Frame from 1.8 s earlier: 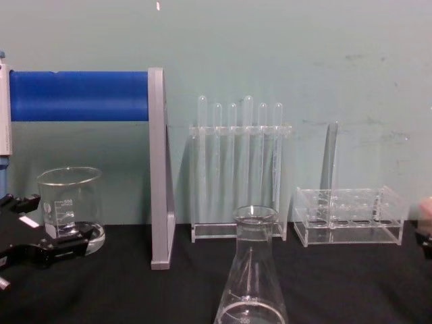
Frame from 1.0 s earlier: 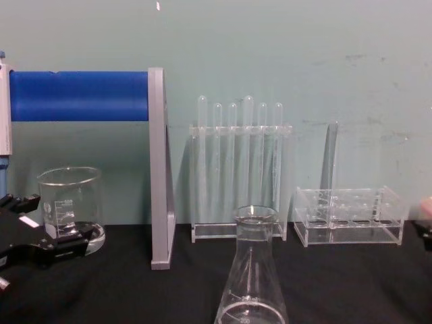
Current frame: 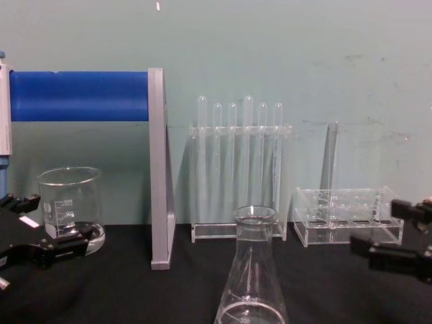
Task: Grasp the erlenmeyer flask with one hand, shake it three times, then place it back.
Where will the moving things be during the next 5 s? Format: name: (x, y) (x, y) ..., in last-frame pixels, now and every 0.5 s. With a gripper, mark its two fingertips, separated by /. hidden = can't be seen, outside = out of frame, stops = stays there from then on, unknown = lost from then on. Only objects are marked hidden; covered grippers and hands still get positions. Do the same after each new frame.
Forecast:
glass erlenmeyer flask: (252, 287) (252, 287) (252, 287) (252, 287) (252, 287) (252, 287) (252, 287) (252, 287) (252, 287) (254, 284) (291, 220)
robot's right gripper: (354, 238)/(394, 205) (306, 261)/(341, 224) (268, 266)/(301, 230) (244, 258)/(279, 225) (230, 252)/(265, 221) (228, 251)/(263, 221) (229, 251)/(263, 221) (231, 247)/(259, 223) (238, 241)/(254, 228) (240, 241)/(256, 228) (269, 159)/(291, 152)

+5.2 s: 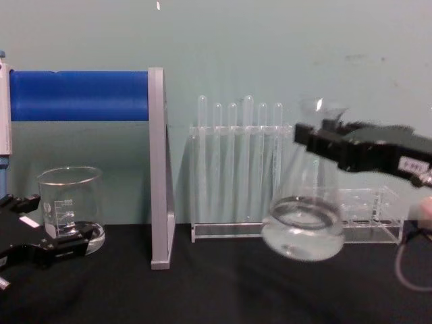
glass erlenmeyer flask: (309, 189) (335, 173) (221, 207) (304, 185) (315, 180) (243, 199) (253, 194) (367, 171) (357, 170) (325, 174) (322, 174)
robot's right gripper: (305, 128)/(328, 123) (326, 116)/(351, 110) (209, 139)/(233, 128) (270, 123)/(292, 116) (348, 115)/(370, 109) (205, 138)/(227, 127) (237, 124)/(260, 116) (385, 113)/(410, 108) (327, 114)/(351, 109) (220, 130)/(243, 121) (328, 111)/(351, 105)

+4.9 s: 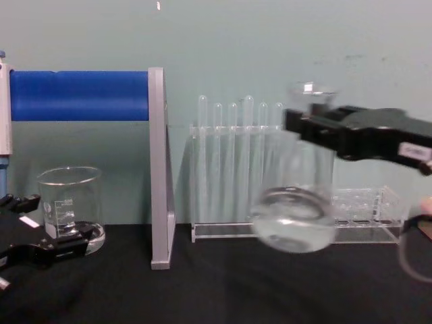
glass erlenmeyer flask: (300, 177) (414, 164) (334, 171) (261, 191) (258, 191) (267, 200) (273, 235) (267, 262) (263, 276) (261, 281) (260, 287)
robot's right gripper: (293, 116)/(315, 109) (411, 109)/outside (327, 112)/(350, 106) (253, 126)/(275, 120) (248, 125)/(269, 118) (256, 139)/(276, 131) (260, 178)/(279, 168) (251, 210)/(269, 198) (246, 227)/(264, 214) (246, 233)/(263, 219) (244, 241)/(261, 227)

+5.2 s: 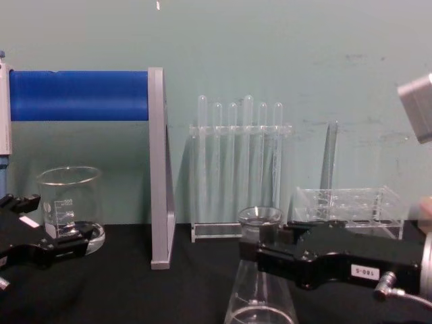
robot's right gripper: (244, 243)/(261, 229) (246, 246)/(263, 233) (246, 247)/(263, 234) (246, 248)/(262, 235) (245, 249)/(262, 236) (238, 260)/(269, 235) (236, 259)/(273, 230) (238, 265)/(274, 234) (270, 295)/(302, 257) (334, 255)/(370, 228) (350, 175)/(402, 166)

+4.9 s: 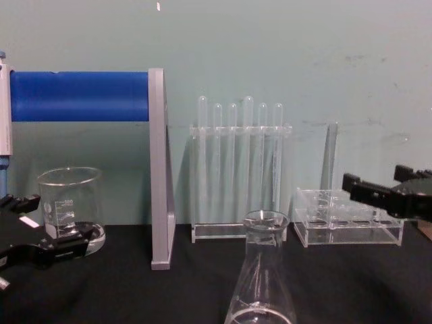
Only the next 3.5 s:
robot's right gripper: (348, 179)/(398, 170) (354, 207)/(408, 198) (350, 250)/(403, 240) (350, 246)/(403, 234) stops

